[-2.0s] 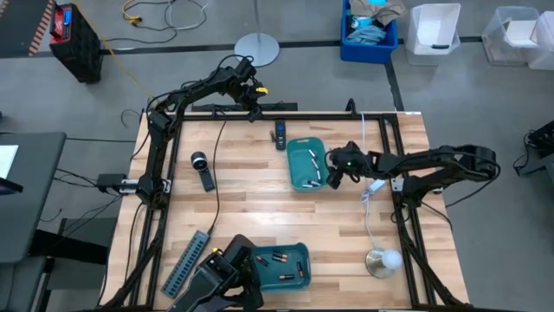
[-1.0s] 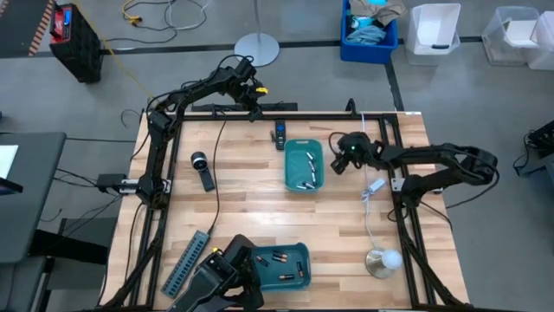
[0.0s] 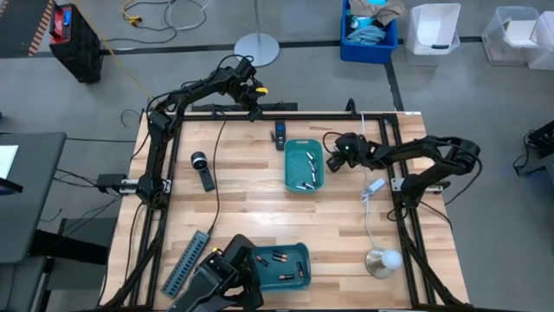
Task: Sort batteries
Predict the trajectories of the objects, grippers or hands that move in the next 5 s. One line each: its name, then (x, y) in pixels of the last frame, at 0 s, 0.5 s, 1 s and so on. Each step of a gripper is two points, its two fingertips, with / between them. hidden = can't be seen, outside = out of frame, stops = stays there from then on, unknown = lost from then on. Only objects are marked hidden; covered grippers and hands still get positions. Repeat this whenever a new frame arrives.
robot's left gripper: (262, 112)/(265, 119) (262, 112)/(265, 119) (261, 115)/(263, 121) (261, 115)/(262, 123) (260, 127)/(258, 134) (258, 126)/(255, 132) (260, 126)/(257, 133) (256, 126)/(254, 133) (257, 116)/(257, 116) (260, 104)/(260, 104) (256, 117)/(256, 117)
robot's right gripper: (333, 153)/(340, 148) (338, 154)/(339, 153) (335, 151)/(336, 151) (316, 155)/(316, 154) (301, 166)/(304, 161) (300, 167)/(306, 157) (306, 156)/(311, 145) (310, 158)/(315, 148) stops

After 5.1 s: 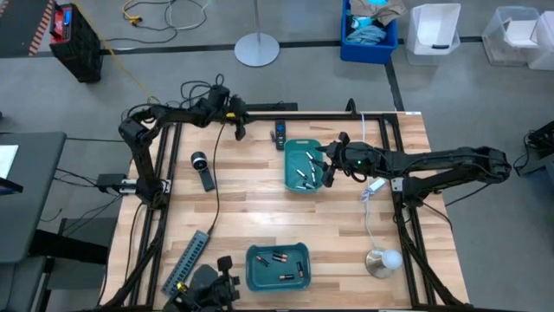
teal basket with black and copper batteries: (279, 267) (279, 267) (279, 267) (280, 266) (282, 265) (283, 264) (283, 264) (284, 264) (287, 264) (294, 265) (294, 265)
robot's left gripper: (257, 120)/(257, 120) (260, 128)/(260, 131) (264, 124)/(265, 132) (265, 126)/(267, 135) (270, 127)/(270, 137) (260, 124)/(256, 133) (247, 118)/(246, 121) (257, 122)/(257, 122) (265, 127)/(265, 127) (270, 138)/(270, 138) (265, 132)/(264, 132)

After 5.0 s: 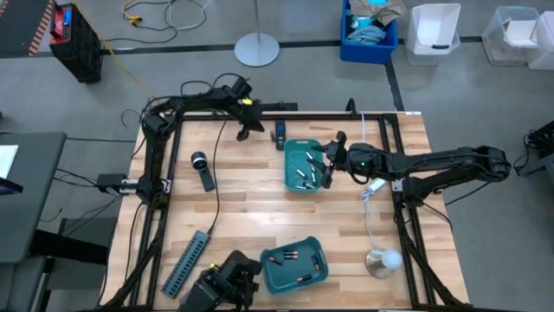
black and copper battery: (273, 136) (273, 136) (273, 136) (273, 137) (274, 140) (274, 141) (272, 143) (265, 153) (259, 163) (257, 182) (264, 209)
robot's left gripper: (265, 132)/(264, 132) (271, 127)/(269, 135) (275, 131)/(271, 140) (273, 134)/(270, 141) (271, 137)/(270, 140) (271, 138)/(270, 139) (268, 142)/(267, 143) (263, 147)/(263, 147) (253, 161)/(252, 163) (259, 178)/(259, 179) (273, 208)/(268, 218)

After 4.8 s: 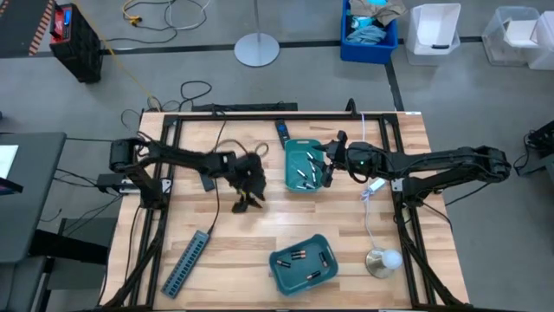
black and copper battery: (261, 202) (269, 221) (276, 237) (278, 242) (279, 244) (280, 243) (280, 241) hidden hidden hidden hidden
robot's left gripper: (263, 200)/(260, 206) (278, 217)/(273, 227) (284, 231)/(279, 241) (286, 233)/(280, 245) (289, 232)/(284, 245) (290, 230)/(286, 243) (289, 233)/(287, 238) (289, 230)/(289, 230) (284, 217)/(284, 217) (273, 195)/(273, 195) (266, 178)/(266, 178)
robot's right gripper: (308, 159)/(313, 147) (307, 158)/(312, 147) (307, 161)/(311, 150) (306, 162)/(311, 150) (307, 162)/(311, 150) (307, 162)/(311, 150) (307, 162)/(311, 150) (307, 162)/(311, 150) (306, 165)/(310, 153) (302, 197)/(303, 184) (302, 214)/(301, 201)

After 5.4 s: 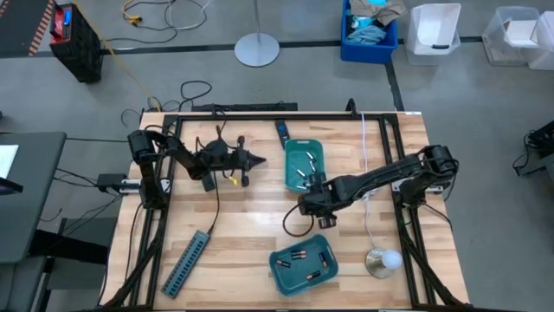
robot's left gripper: (267, 161)/(267, 161) (258, 143)/(258, 143) (252, 145)/(252, 145) (253, 172)/(253, 172) (255, 196)/(253, 200) (265, 227)/(260, 230) (291, 238)/(281, 244) (285, 246)/(273, 251) (290, 245)/(278, 251) (291, 251)/(277, 257) (293, 251)/(279, 258)
robot's right gripper: (315, 209)/(313, 196) (327, 219)/(324, 206) (327, 228)/(327, 215) (322, 221)/(324, 209) (317, 221)/(318, 209) (310, 221)/(312, 211) (310, 204)/(313, 194) (313, 201)/(317, 191) (313, 206)/(318, 197) stops

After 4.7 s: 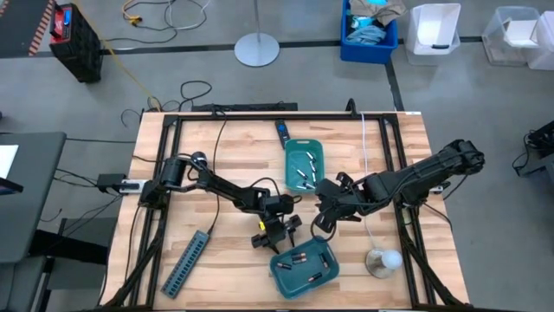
black and copper battery: hidden hidden hidden hidden (294, 254) (295, 250) (297, 246) stops
robot's left gripper: (294, 249)/(280, 256) (293, 251)/(279, 258) (293, 252)/(280, 259) (300, 251)/(287, 259) (299, 257)/(285, 264) (302, 254)/(289, 262) (305, 246)/(292, 255) (306, 243)/(294, 253) stops

